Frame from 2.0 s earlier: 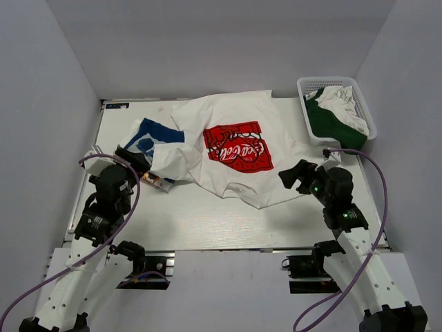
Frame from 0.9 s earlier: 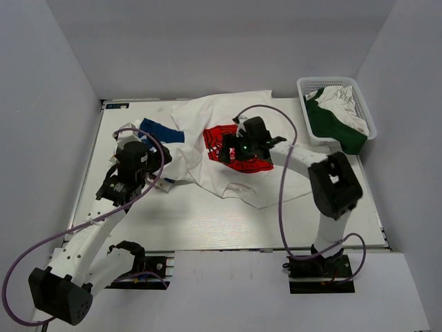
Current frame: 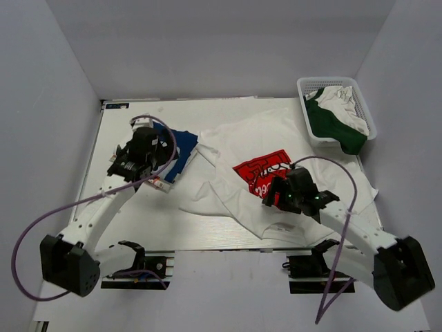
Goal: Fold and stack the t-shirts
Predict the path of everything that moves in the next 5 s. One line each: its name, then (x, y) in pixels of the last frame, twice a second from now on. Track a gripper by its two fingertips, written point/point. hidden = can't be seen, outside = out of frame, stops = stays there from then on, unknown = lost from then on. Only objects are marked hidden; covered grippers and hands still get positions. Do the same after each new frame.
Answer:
blue-topped stack of folded t-shirts: (157, 153) (157, 153) (154, 150) (141, 137) (131, 127) (130, 124) (132, 123) (131, 122) (126, 116) stops
robot's left gripper: (153, 157)/(176, 149) (172, 156)/(193, 163) (166, 159)/(184, 169) (159, 138)/(168, 141) (154, 120)/(165, 122) (135, 119)/(157, 111) (129, 173)/(146, 160) (122, 157)/(139, 145) (114, 148)/(131, 138) (109, 149)/(127, 139) (161, 135)/(180, 129)
robot's right gripper: (264, 201)/(283, 206) (270, 191)/(291, 195) (265, 194)/(285, 197) (267, 192)/(287, 196) (269, 184)/(288, 189) (270, 177)/(289, 182) (273, 176)/(293, 179) (280, 172)/(300, 177) (280, 171)/(301, 175) (278, 169)/(298, 174) (283, 186)/(301, 195)

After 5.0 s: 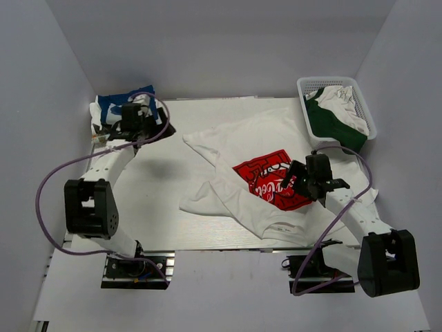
white Coca-Cola t-shirt: (278, 180) (278, 180) (255, 175) (232, 170) (231, 169) (231, 169) (231, 169) (232, 157) (232, 132) (225, 157) (221, 178)
robot's left gripper: (157, 136)/(175, 130) (208, 137)/(225, 137) (187, 161)/(207, 160) (167, 189)/(188, 185) (144, 199)/(164, 187) (142, 205)/(155, 196) (152, 195)/(152, 195) (149, 166)/(149, 166) (139, 110)/(139, 110) (80, 98)/(80, 98) (96, 79)/(96, 79)
robot's right gripper: (282, 184)/(301, 192) (295, 192)/(313, 203) (277, 179)/(297, 184) (245, 142)/(264, 143) (230, 168)/(250, 161) (222, 227)/(236, 209) (224, 245)/(232, 229) (241, 181)/(241, 181) (291, 99)/(291, 99) (369, 100)/(369, 100) (341, 77)/(341, 77)

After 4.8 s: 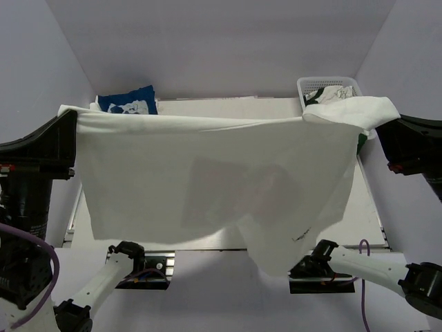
white Coca-Cola t-shirt: (221, 177) (221, 179) (226, 177) (232, 173) (232, 171) (229, 156) (229, 154) (229, 153) (229, 152) stops
robot's left gripper: (70, 104)/(70, 104) (150, 85)/(150, 85) (159, 120)/(176, 111) (163, 134)/(183, 127) (166, 156)/(184, 149) (160, 149)/(178, 141) (146, 150)/(166, 138) (144, 184)/(162, 170) (144, 185)/(162, 172) (145, 185)/(163, 172) (147, 186)/(165, 173)
robot's right gripper: (371, 105)/(371, 105) (291, 77)/(291, 77) (259, 111)/(278, 108) (258, 144)/(278, 144) (266, 171)/(285, 173) (259, 143)/(277, 146) (253, 169)/(274, 166) (253, 229)/(273, 219) (262, 210)/(262, 210) (270, 194)/(270, 194) (271, 169)/(271, 169)

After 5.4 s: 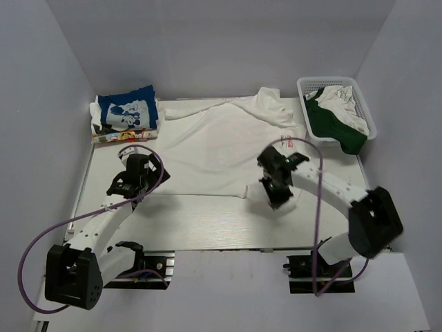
robot's left gripper: (148, 186)/(166, 173) (151, 181)/(169, 170) (158, 166)/(176, 157) (156, 162)/(174, 152) (140, 172)/(157, 156) (139, 194)/(153, 178) (152, 186)/(152, 186) (152, 188)/(152, 188) (149, 197)/(149, 197) (150, 190)/(150, 190) (149, 168)/(149, 168)
robot's right gripper: (273, 208)/(275, 207) (257, 206)/(278, 202) (268, 168)/(288, 170) (261, 147)/(280, 148) (267, 153)/(288, 154) (278, 184)/(299, 188) (275, 205)/(295, 211) (279, 215)/(279, 215) (296, 222)/(296, 222) (292, 201)/(292, 201) (287, 159)/(287, 159)

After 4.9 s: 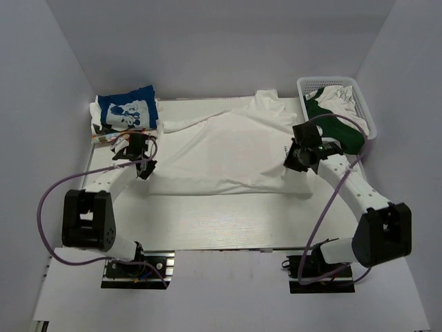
white Coca-Cola t-shirt: (232, 151) (233, 147) (233, 147) (233, 146) (233, 145) (233, 145) (233, 145) (234, 167) (235, 183) stops
robot's left gripper: (150, 171)/(150, 171) (139, 166)/(151, 150) (140, 174)/(155, 158) (140, 180)/(156, 164) (140, 180)/(156, 165) (140, 177)/(157, 163) (159, 172)/(176, 161) (159, 185)/(175, 172) (146, 200)/(161, 183) (151, 176)/(167, 161) (158, 163)/(167, 154)
robot's right gripper: (288, 166)/(288, 166) (271, 134)/(290, 141) (270, 169)/(289, 174) (270, 167)/(275, 169) (265, 149)/(265, 149) (250, 133)/(266, 140) (263, 165)/(281, 169) (268, 180)/(287, 185) (274, 206)/(294, 211) (271, 162)/(291, 168) (271, 156)/(291, 163)

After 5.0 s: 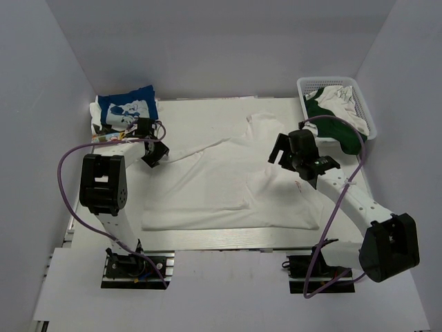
white Coca-Cola t-shirt: (235, 183) (235, 183) (235, 183) (235, 183) (235, 183) (235, 183) (232, 190) (231, 195) stops
robot's left gripper: (158, 163)/(166, 154) (163, 157)/(163, 157) (163, 157)/(163, 157) (164, 154)/(164, 154) (163, 155)/(163, 155) (159, 149)/(159, 149) (154, 165)/(154, 165) (147, 167)/(147, 167) (135, 203)/(150, 186) (143, 180)/(159, 165) (153, 188)/(170, 175)
robot's right gripper: (271, 156)/(291, 163) (269, 150)/(289, 157) (258, 114)/(277, 117) (263, 115)/(279, 119) (260, 117)/(260, 117) (268, 119)/(268, 119) (282, 147)/(282, 147) (295, 164)/(295, 164) (279, 198)/(299, 200) (272, 185)/(291, 187) (259, 179)/(277, 178)

